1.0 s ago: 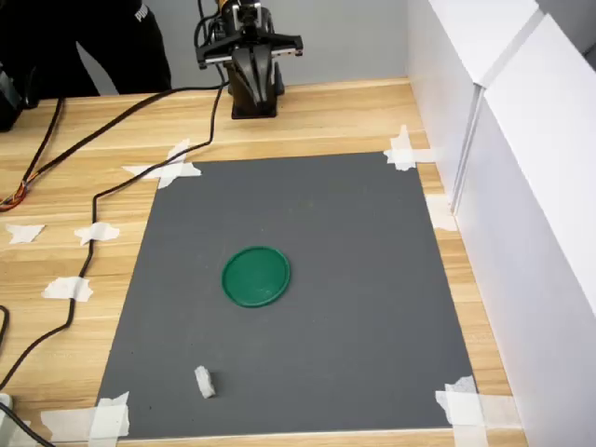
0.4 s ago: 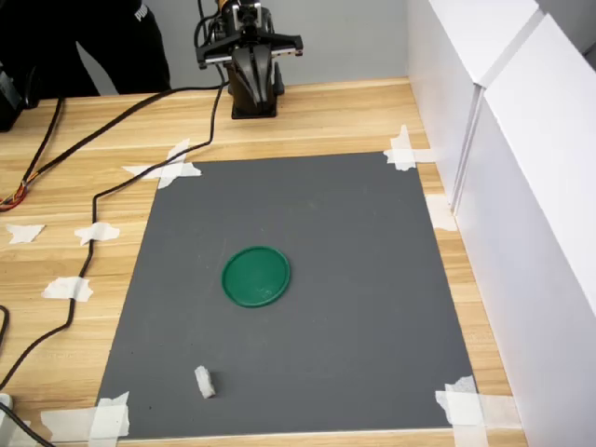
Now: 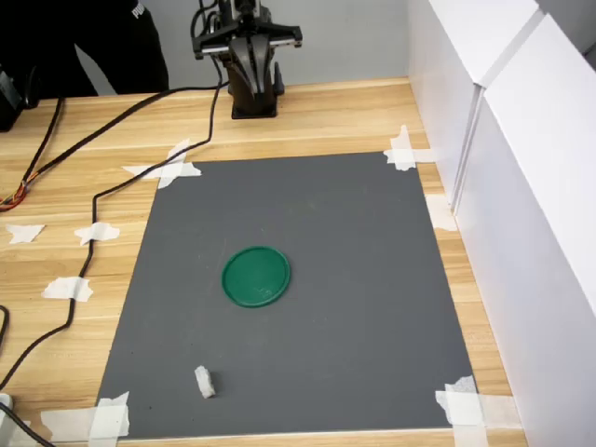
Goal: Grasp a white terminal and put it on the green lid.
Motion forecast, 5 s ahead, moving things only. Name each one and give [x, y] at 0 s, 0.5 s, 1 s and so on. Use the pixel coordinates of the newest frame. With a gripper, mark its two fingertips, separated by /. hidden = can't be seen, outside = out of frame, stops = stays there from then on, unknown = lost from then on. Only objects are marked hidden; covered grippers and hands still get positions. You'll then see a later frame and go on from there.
gripper: [260, 100]/[260, 100] [253, 98]/[253, 98] [252, 125]/[252, 125] [246, 147]/[226, 153] [239, 204]/[164, 227] [211, 278]/[136, 313] [213, 329]/[143, 364] [226, 345]/[162, 380] [227, 363]/[166, 394] [237, 368]/[182, 400] [213, 382]/[199, 390]

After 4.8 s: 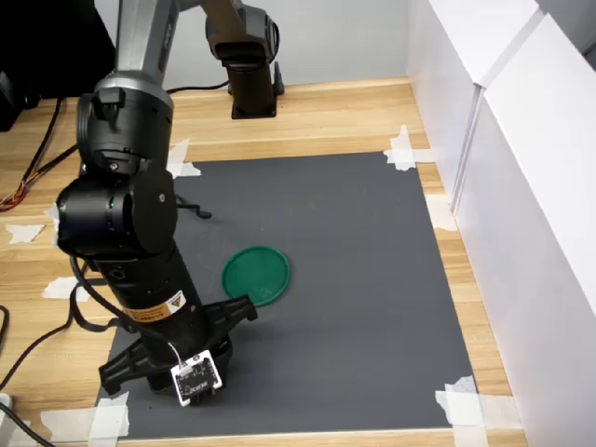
white terminal: [205, 382] hidden hidden hidden [247, 249] [257, 255] [259, 259] stops
gripper: [223, 377]/[189, 395] [212, 369]/[203, 374] [210, 276]/[200, 281] [241, 227]/[232, 232] [247, 249]/[241, 254] [262, 255]/[256, 260] [269, 251]/[245, 274] [261, 200]/[222, 217] [226, 66]/[225, 66] [231, 25]/[231, 25] [249, 55]/[249, 55]

